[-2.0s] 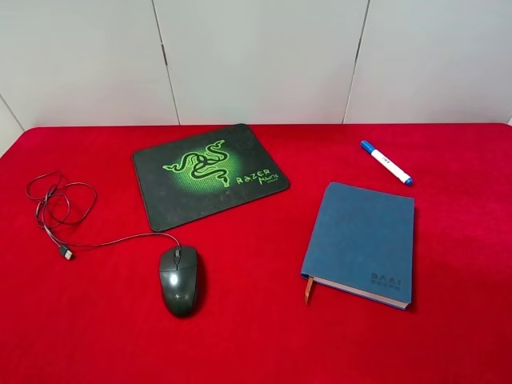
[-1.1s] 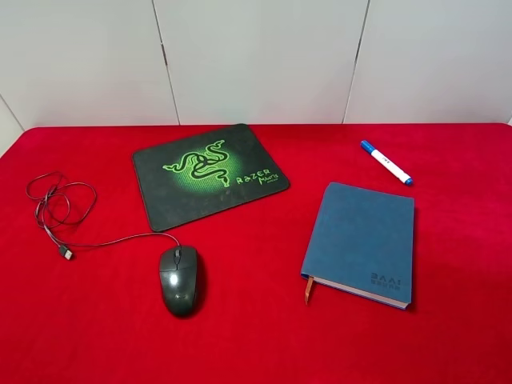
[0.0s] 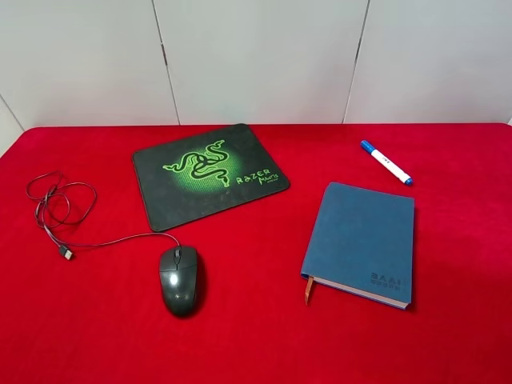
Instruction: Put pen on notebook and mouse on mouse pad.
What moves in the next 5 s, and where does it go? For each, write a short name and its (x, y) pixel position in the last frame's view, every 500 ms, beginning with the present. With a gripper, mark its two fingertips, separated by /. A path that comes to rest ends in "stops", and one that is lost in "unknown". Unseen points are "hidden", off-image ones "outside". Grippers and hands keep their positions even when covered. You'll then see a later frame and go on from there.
white marker pen with blue cap: (386, 162) (386, 162) (386, 162) (386, 162) (386, 162) (386, 162) (386, 162) (386, 162) (386, 163) (385, 163) (400, 139)
right gripper: outside outside (419, 105)/(476, 86) (402, 124)/(451, 108) (374, 155)/(415, 142) (365, 168)/(403, 157) (365, 172)/(402, 161) (370, 173)/(398, 163) (380, 170)/(391, 166) (383, 169)/(391, 165) (396, 146)/(406, 141)

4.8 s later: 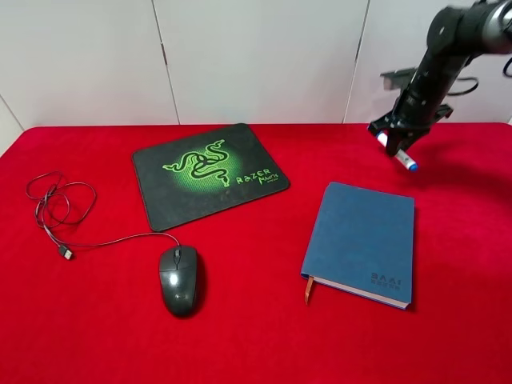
white marker pen with blue cap: (394, 149) (411, 119) (409, 127) (395, 159) (375, 204) (369, 218) (369, 219) (371, 219) (374, 219) (375, 224) (378, 227)
right gripper: (390, 154)/(400, 150) (407, 127)/(418, 122) (404, 135)/(417, 131) (390, 167)/(403, 163) (370, 211)/(383, 208) (364, 225)/(377, 222) (365, 226)/(378, 222) (367, 226)/(380, 223) (369, 226)/(382, 223) (371, 232)/(384, 228) (357, 235)/(399, 228)

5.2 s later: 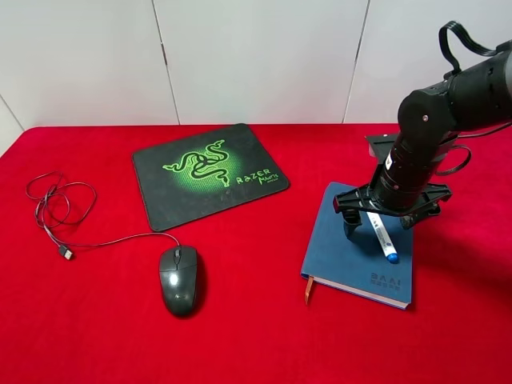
right gripper: (349, 235)/(406, 226) (347, 231)/(406, 223) (355, 218)/(418, 213) (386, 212)/(460, 204) (429, 207)/(501, 195) (454, 200)/(510, 188) outside outside outside outside outside

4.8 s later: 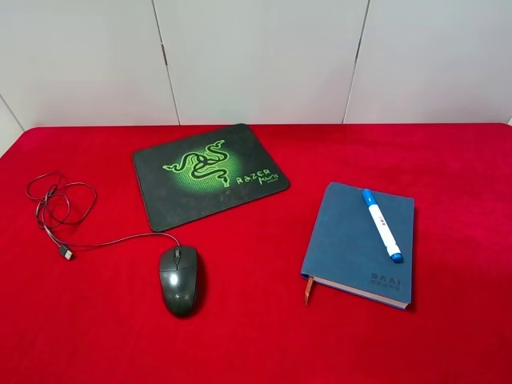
left gripper: outside outside outside outside outside (0, 176)/(46, 185) (29, 191)/(94, 200) (77, 224)/(155, 233) (123, 261)/(199, 270) (140, 279)/(214, 282) (150, 281)/(213, 282)

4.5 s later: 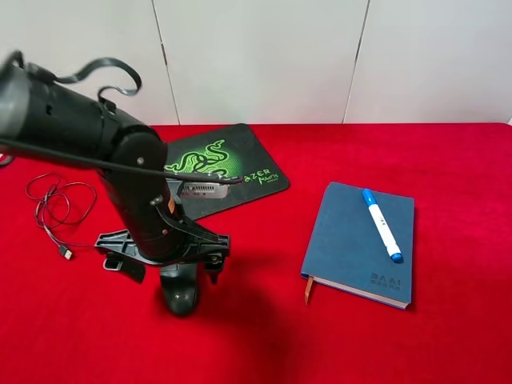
black wired mouse: (178, 281) (182, 278) (185, 275) (184, 268) (169, 246) (154, 223) (147, 179) (180, 146) (203, 150) (207, 160) (208, 170)
left gripper: (140, 279)/(214, 282) (149, 281)/(213, 282) (159, 282)/(212, 282) (163, 279)/(207, 278) (147, 257)/(193, 258) (131, 235)/(178, 238) (125, 191)/(170, 195) (161, 155)/(200, 160) (185, 158)/(220, 162) (190, 168)/(223, 174) (186, 170)/(225, 177)

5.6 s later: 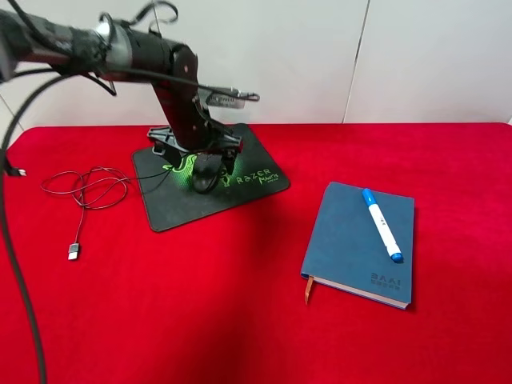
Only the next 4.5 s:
left gripper: (178, 167)/(230, 174) (151, 125)/(213, 133) (107, 90)/(180, 100) (60, 102)/(139, 114) (0, 166)/(78, 181) outside outside outside outside outside

